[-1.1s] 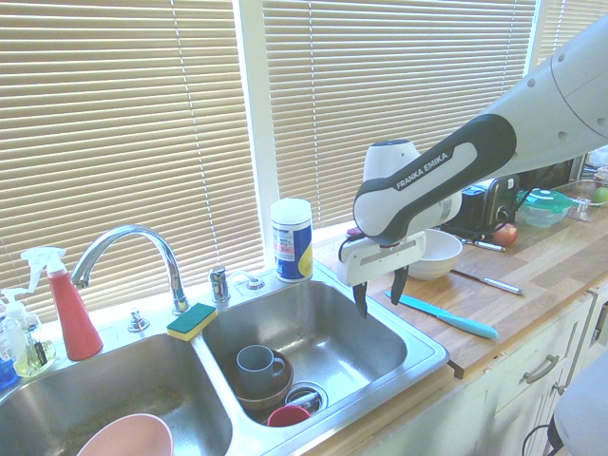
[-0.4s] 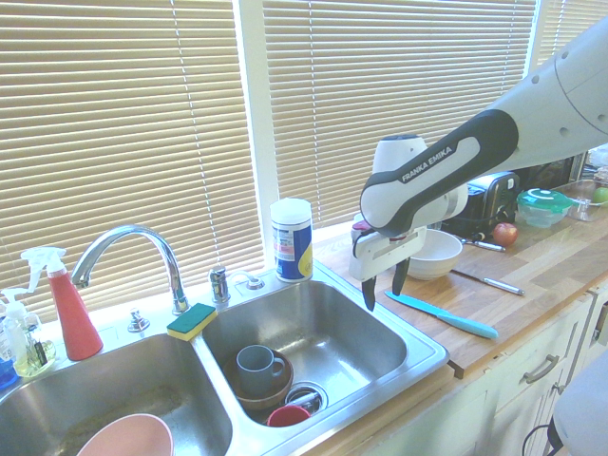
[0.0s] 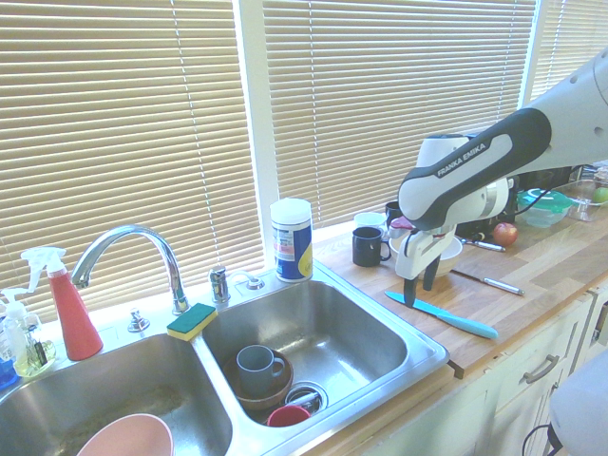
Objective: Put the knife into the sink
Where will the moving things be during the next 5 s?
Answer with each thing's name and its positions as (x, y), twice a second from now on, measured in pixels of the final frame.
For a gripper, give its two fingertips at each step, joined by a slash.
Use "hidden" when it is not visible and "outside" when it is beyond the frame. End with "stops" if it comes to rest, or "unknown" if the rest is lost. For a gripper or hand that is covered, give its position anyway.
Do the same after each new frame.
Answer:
blue knife: (442, 314) (442, 314) (442, 314) (442, 314) (442, 314) (442, 313) (443, 313) (439, 303) (424, 277) (374, 286) (321, 319)
robot gripper: (409, 307)/(427, 290) (447, 320)/(461, 301) (451, 333)/(465, 313) (451, 331)/(463, 314) (452, 327)/(460, 317) (453, 325)/(459, 317) (453, 323)/(458, 316) (449, 313)/(454, 306) (434, 287)/(440, 280) (377, 296)/(386, 289) (323, 329)/(333, 323)

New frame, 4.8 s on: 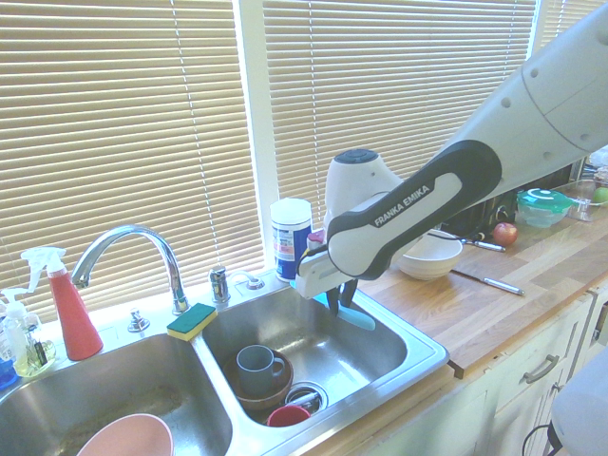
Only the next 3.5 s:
blue knife: (333, 305) (303, 340) (299, 359) (305, 369) (309, 375) (309, 382) stops
robot gripper: (335, 314)/(345, 309) (305, 351)/(315, 344) (305, 376)/(313, 371) (307, 382)/(316, 378) (311, 388)/(320, 383) (304, 390)/(322, 383) (296, 379)/(323, 371) (295, 348)/(326, 337)

